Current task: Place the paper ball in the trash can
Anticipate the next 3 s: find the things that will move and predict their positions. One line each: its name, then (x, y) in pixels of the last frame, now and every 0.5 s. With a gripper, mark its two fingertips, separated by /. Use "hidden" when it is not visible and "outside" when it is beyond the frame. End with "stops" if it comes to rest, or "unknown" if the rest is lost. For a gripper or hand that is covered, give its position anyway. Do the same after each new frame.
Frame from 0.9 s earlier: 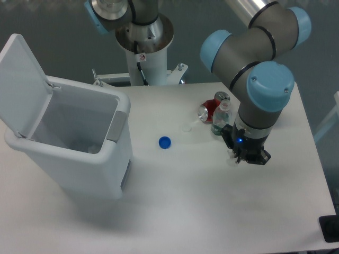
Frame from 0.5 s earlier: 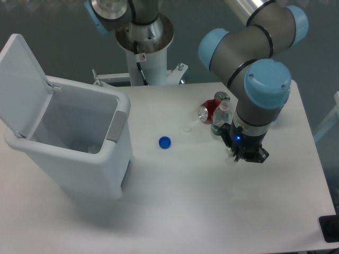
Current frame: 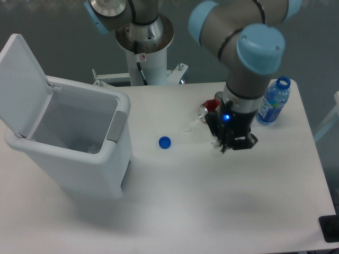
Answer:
white crumpled paper ball: (218, 148) (172, 128) (105, 108) (81, 135) hidden hidden hidden
gripper: (223, 150)/(223, 150) (183, 131)/(183, 131) (111, 110)/(110, 109) (82, 111)/(62, 87) (106, 118)/(81, 98) (201, 136)/(171, 120) unknown

